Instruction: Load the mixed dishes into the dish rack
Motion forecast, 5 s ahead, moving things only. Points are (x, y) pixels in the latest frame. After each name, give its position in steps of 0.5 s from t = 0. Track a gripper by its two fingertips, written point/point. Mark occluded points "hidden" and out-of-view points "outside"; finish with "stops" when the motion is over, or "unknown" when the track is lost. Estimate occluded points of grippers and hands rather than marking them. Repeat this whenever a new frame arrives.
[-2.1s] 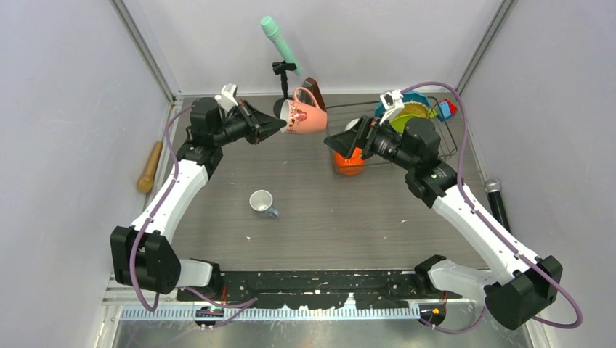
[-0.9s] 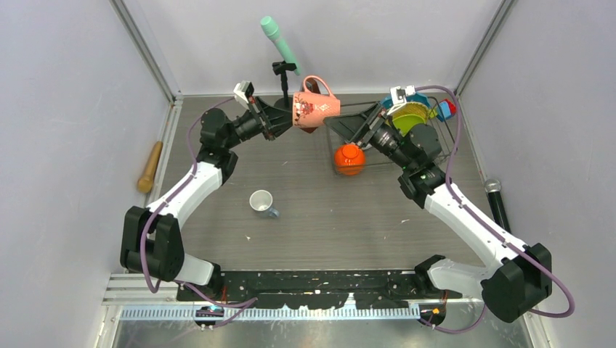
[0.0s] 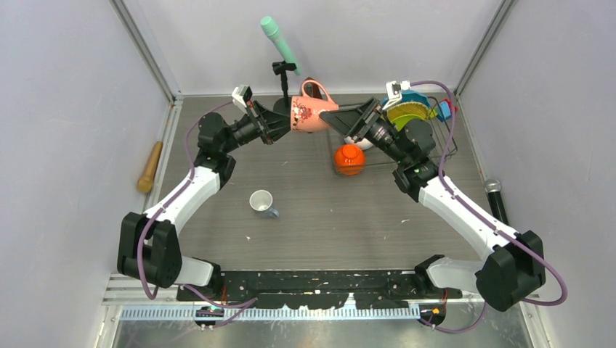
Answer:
pink patterned mug: (313, 111) (314, 112) (315, 114) (363, 129) (376, 136) (384, 142) (384, 148) stops
robot's left gripper: (300, 120)/(300, 120) (301, 122)/(301, 121) (302, 126)/(301, 122) (288, 142)/(294, 130) (268, 157)/(282, 146) (240, 162)/(262, 155) (239, 169)/(261, 163) (238, 172)/(260, 167) (228, 184)/(256, 177) (230, 199)/(257, 190) (242, 207)/(259, 198)
robot's right gripper: (321, 114)/(329, 116) (317, 116)/(322, 118) (320, 116)/(324, 120) (364, 125)/(378, 139) (387, 123)/(402, 142) (382, 129)/(394, 146) (379, 139)/(387, 156) (382, 140)/(388, 157) (382, 137)/(391, 158) (384, 131)/(395, 154) (406, 109)/(421, 138)

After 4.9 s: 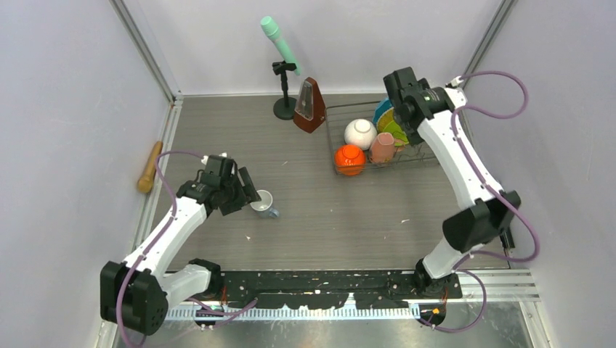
blue-grey mug: (263, 203) (267, 197) (282, 174) (299, 143) (306, 136) (312, 130) (314, 124) (325, 124) (332, 129) stops
robot's left gripper: (240, 207)/(259, 198) (255, 201)/(256, 200) (276, 178)/(276, 177) (293, 146)/(293, 145) (299, 136)/(299, 135) (308, 140)/(308, 139) (311, 129)/(310, 128) (324, 130)/(324, 130) stops
robot's right gripper: (404, 107)/(418, 135) (396, 129)/(411, 156) (363, 130)/(385, 145) (344, 147)/(361, 144) (337, 156)/(350, 130) (330, 150)/(340, 118) (345, 131)/(357, 129) (348, 117)/(345, 149) (347, 116)/(342, 147) stops

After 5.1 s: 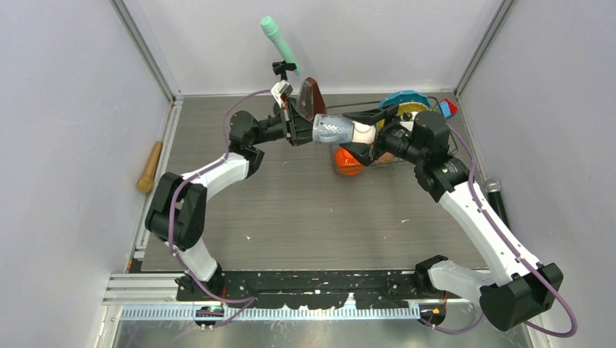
blue-grey mug: (333, 129) (334, 130) (361, 128) (397, 137) (429, 146) (429, 144) (425, 148) (429, 147) stops
robot's left gripper: (329, 133)/(328, 132) (332, 133)/(331, 132) (320, 142)/(322, 131) (288, 156)/(301, 146) (273, 178)/(291, 170) (271, 186)/(289, 178) (271, 186)/(289, 178) (269, 188)/(288, 180) (256, 179)/(279, 174) (230, 187)/(257, 183) (216, 192)/(244, 189)
robot's right gripper: (344, 115)/(341, 142) (343, 121)/(341, 141) (369, 119)/(369, 140) (424, 124)/(433, 142) (437, 133)/(446, 149) (437, 133)/(445, 147) (432, 140)/(440, 154) (432, 130)/(445, 153) (435, 120)/(458, 140) (413, 166)/(439, 178) (409, 171)/(434, 180)

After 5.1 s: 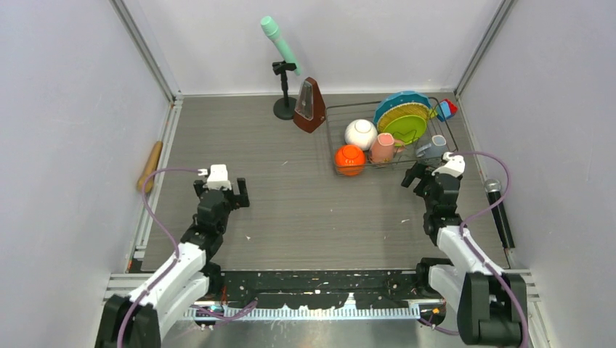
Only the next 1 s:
robot's left gripper: (214, 187)/(243, 186) (213, 177)/(240, 178) (214, 170)/(241, 170)

